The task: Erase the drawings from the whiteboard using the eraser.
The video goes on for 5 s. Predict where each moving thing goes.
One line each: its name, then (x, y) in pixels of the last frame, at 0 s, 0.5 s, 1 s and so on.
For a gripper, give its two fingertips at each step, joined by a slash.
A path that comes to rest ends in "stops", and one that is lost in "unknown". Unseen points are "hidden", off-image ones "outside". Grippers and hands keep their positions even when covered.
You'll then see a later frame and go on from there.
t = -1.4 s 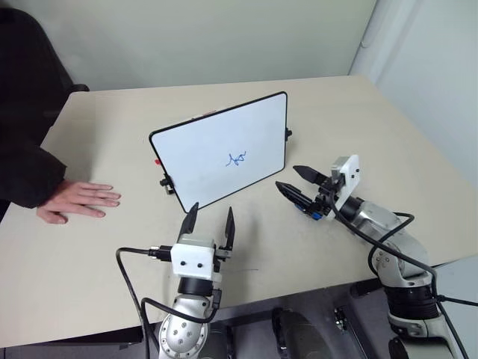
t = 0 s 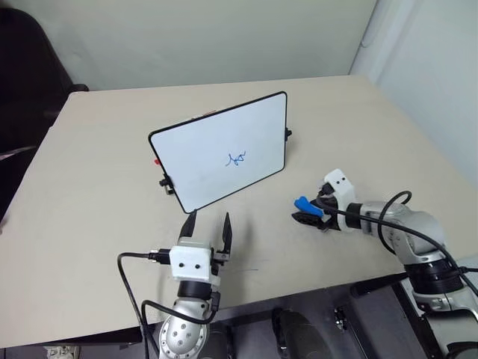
blue whiteboard eraser: (309, 208) (309, 208) (303, 202) (278, 169) (249, 156) (232, 168) (231, 174) (242, 161) (235, 163) (223, 169) (216, 170)
right gripper: (291, 215)/(306, 202) (294, 216)/(309, 203) (295, 207)/(305, 198) (271, 173)/(281, 165) (243, 160)/(253, 153) (226, 172)/(236, 165) (226, 178)/(235, 171) (236, 164)/(246, 157) (229, 166)/(239, 160) (217, 173)/(226, 166) (210, 173)/(220, 166)

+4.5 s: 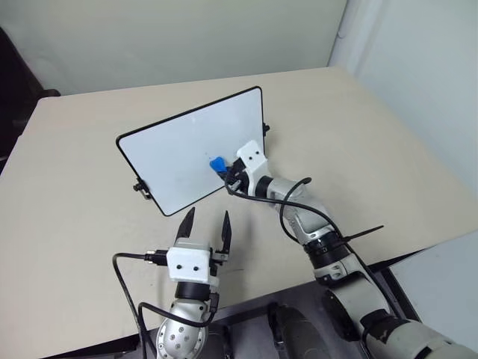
blue whiteboard eraser: (223, 169) (216, 170) (229, 161) (231, 162) (238, 166) (240, 166) (219, 156) (212, 153) (227, 161) (250, 163) (289, 184)
right gripper: (217, 173)/(226, 166) (210, 173)/(220, 166) (223, 164)/(233, 157) (225, 165)/(234, 158) (232, 169)/(241, 161) (235, 169)/(244, 162) (213, 159)/(223, 152) (207, 157)/(216, 150) (222, 165)/(231, 157) (245, 166)/(254, 159) (280, 188)/(290, 178)

